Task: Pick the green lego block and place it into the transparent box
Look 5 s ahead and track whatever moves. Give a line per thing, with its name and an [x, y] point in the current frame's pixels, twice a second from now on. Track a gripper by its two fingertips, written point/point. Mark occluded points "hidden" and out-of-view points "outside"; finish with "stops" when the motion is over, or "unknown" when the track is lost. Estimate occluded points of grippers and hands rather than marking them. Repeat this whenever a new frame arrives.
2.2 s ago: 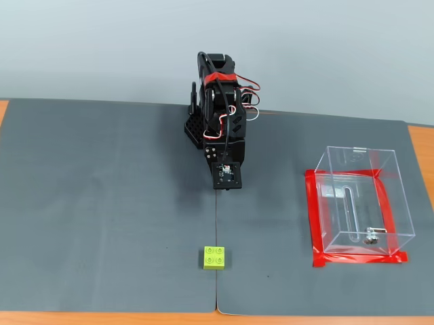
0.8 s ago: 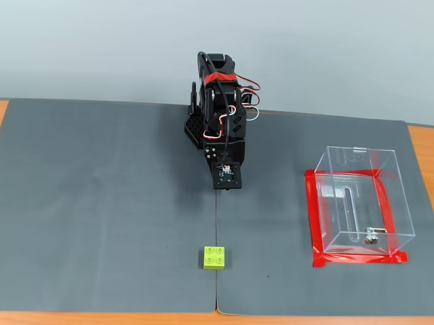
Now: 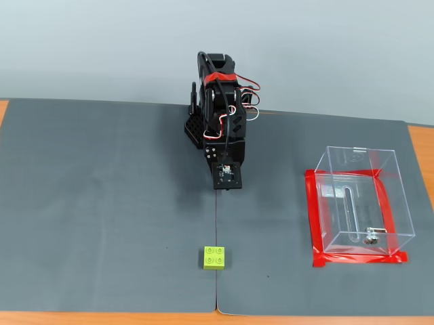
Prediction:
gripper: [224, 190]/[224, 190] [235, 192]/[235, 192] [242, 205]/[241, 205] [242, 228]/[241, 228] [238, 237]/[205, 240] [233, 246]/[198, 249] [233, 255]/[199, 258] [229, 258]/[196, 261] [230, 259]/[205, 261] [226, 260]/[213, 260] [223, 254]/[208, 253]

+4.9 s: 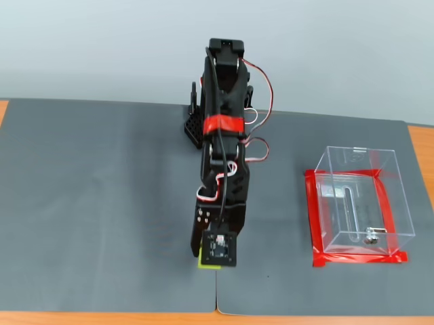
green lego block: [210, 256] [232, 227] [341, 194] [388, 160] [390, 169] [381, 184] [371, 197] [361, 211] stops
gripper: [221, 260]/[207, 260] [244, 236]/[228, 236] [347, 204]/[336, 211] [396, 156]/[391, 165] [390, 171]/[386, 180] [390, 171]/[386, 180] [384, 169]/[378, 184] [383, 171]/[378, 184] [384, 161]/[384, 161] [303, 145]/[302, 145] [236, 141]/[236, 141]

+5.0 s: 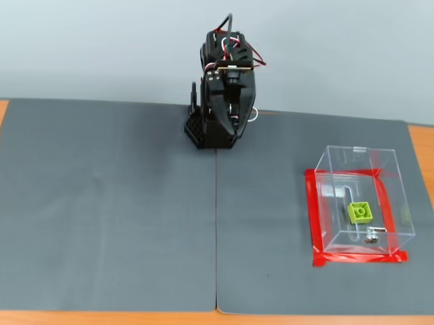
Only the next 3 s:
gripper: [236, 141]/[236, 141] [224, 164]/[224, 164] [218, 197]/[218, 197] [216, 206]/[216, 206] [216, 191]/[215, 191] stops

